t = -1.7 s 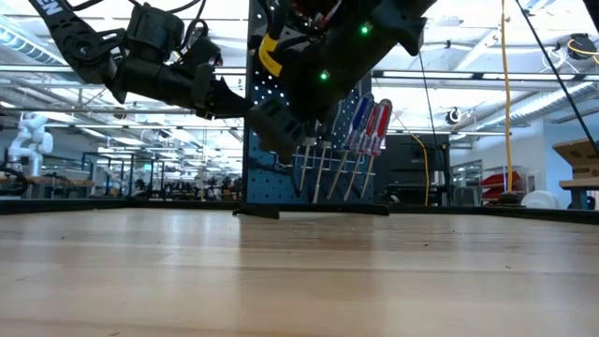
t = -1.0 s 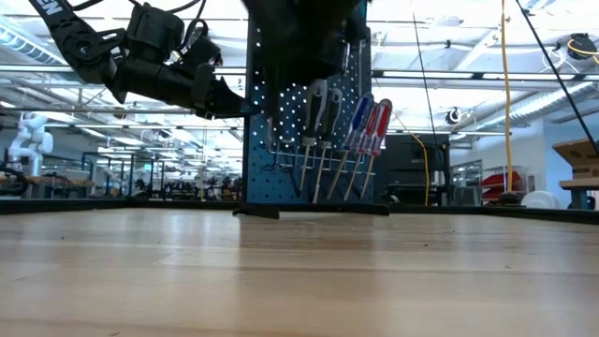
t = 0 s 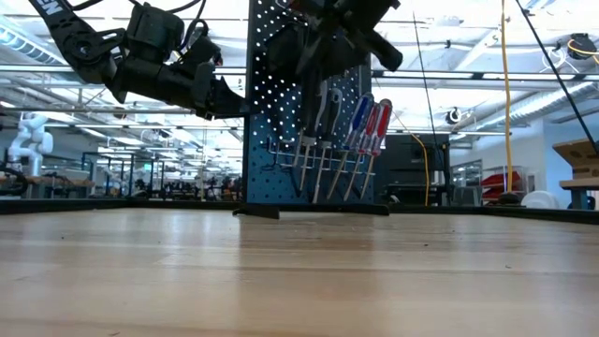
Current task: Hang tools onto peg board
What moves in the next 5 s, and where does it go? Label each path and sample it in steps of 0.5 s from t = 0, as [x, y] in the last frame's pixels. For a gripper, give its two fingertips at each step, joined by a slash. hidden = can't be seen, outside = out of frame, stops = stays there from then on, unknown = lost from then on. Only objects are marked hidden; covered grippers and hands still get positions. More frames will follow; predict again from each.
black-handled screwdriver: [306, 114] [303, 110] [300, 107] [297, 103] [295, 105] [293, 108] [293, 108] [294, 108] [294, 108] [294, 108] [300, 119]
robot's right gripper: [302, 73]/[314, 79] [301, 58]/[312, 65] [301, 49]/[312, 55] [296, 66]/[307, 71] [297, 83]/[307, 88] [295, 73]/[305, 78] [296, 74]/[306, 79] [295, 74]/[307, 79] [294, 72]/[306, 78] stops

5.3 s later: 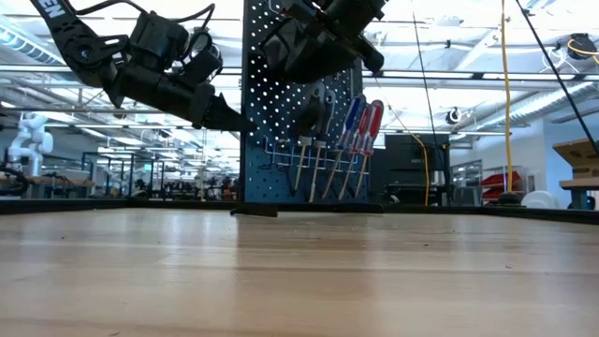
black-handled screwdriver: [301, 122] [303, 123] [303, 124] [303, 124] [303, 124] [303, 123] [301, 118] [300, 114] [298, 104] [295, 95] [292, 95]
robot's right gripper: [289, 70]/[307, 79] [281, 54]/[300, 66] [321, 73]/[335, 84] [327, 143]/[345, 144] [310, 164]/[331, 162] [288, 151]/[305, 150] [293, 140]/[306, 138] [291, 113]/[302, 112] [293, 110]/[301, 111] [296, 95]/[303, 96] [290, 101]/[297, 102]

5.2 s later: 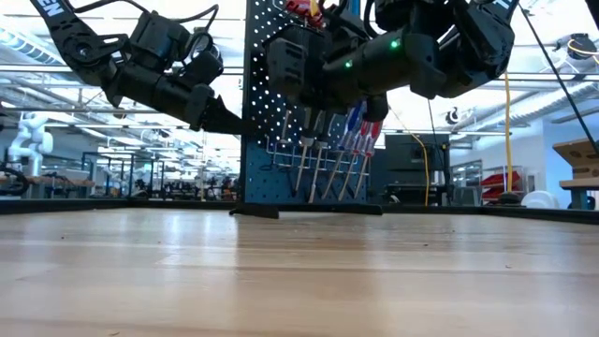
black-handled screwdriver: [291, 95] [283, 95] [279, 187] [315, 203] [337, 213] [337, 213] [340, 202] [341, 142] [326, 77] [314, 55] [311, 57]
robot's left gripper: [253, 130]/[254, 130] [253, 131]/[253, 131] [245, 146]/[245, 147] [223, 177]/[220, 177] [235, 157]/[234, 153] [240, 149]/[240, 144] [249, 117]/[244, 106] [252, 99]/[245, 81] [241, 61]/[236, 43] [298, 53]/[297, 36] [302, 51]/[304, 34]
robot's right gripper: [290, 99]/[297, 101] [283, 94]/[290, 96] [279, 93]/[286, 94] [279, 87]/[286, 90] [343, 177]/[360, 180] [324, 202]/[353, 207] [354, 231]/[363, 230] [363, 137]/[364, 137] [319, 65]/[320, 67] [305, 67]/[305, 68] [306, 72]/[306, 74]

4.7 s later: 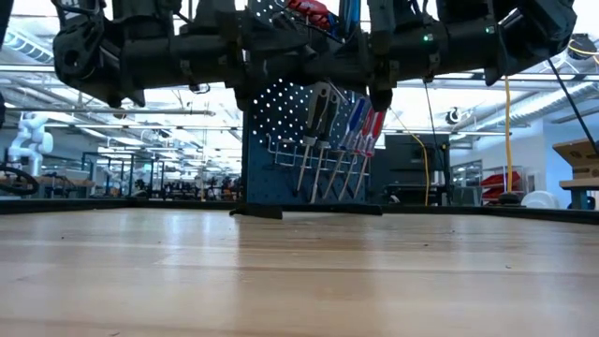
black-handled screwdriver: [311, 57] [311, 57] [301, 64] [288, 72] [275, 81] [273, 91] [275, 101] [277, 109] [279, 116] [284, 121] [285, 129]
robot's left gripper: [304, 54]/[305, 36] [301, 52]/[304, 35] [312, 41]/[314, 30] [307, 49]/[309, 42] [272, 56]/[278, 54] [282, 72]/[288, 70] [281, 73]/[287, 71] [280, 95]/[286, 93] [281, 101]/[286, 99] [288, 105]/[293, 103] [282, 108]/[295, 106]
robot's right gripper: [305, 71]/[306, 73] [306, 72]/[306, 73] [305, 69]/[305, 70] [312, 69]/[316, 77] [342, 79]/[346, 86] [342, 88]/[345, 93] stops

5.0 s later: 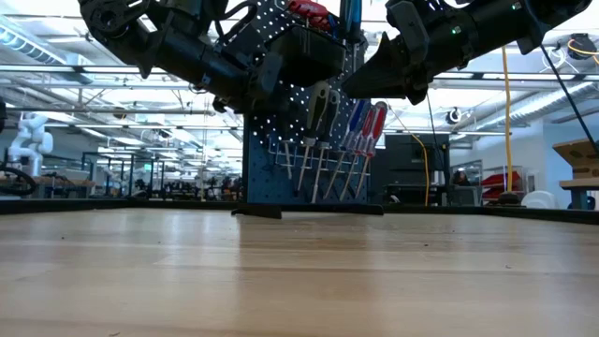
black-handled screwdriver: [285, 129] [283, 131] [281, 133] [267, 136] [257, 138] stops
robot's left gripper: [282, 108]/[295, 106] [278, 111]/[290, 110] [257, 119]/[267, 122] [238, 129]/[250, 134] [237, 115]/[248, 119] [202, 111]/[205, 103] [16, 152]/[4, 140] outside outside outside outside

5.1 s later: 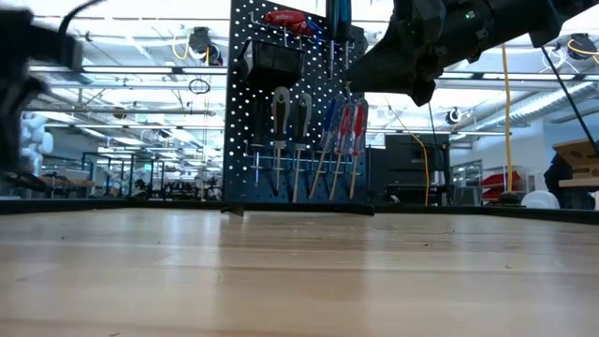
clear safety glasses: hidden [131, 2] [183, 12] [215, 19] [225, 15] [229, 16] [228, 18] [221, 42] [231, 55] [262, 23] hidden
robot's left gripper: [12, 170]/[10, 170] outside outside outside outside outside outside outside outside [124, 50]/[127, 26] [174, 49]/[187, 30]
robot's right gripper: [345, 78]/[349, 88] [336, 45]/[339, 61] outside/[281, 22] [244, 19]/[252, 40] [242, 16]/[254, 46] [248, 22]/[250, 25] [249, 23]/[249, 23] [252, 41]/[252, 42] [268, 41]/[268, 42] outside outside

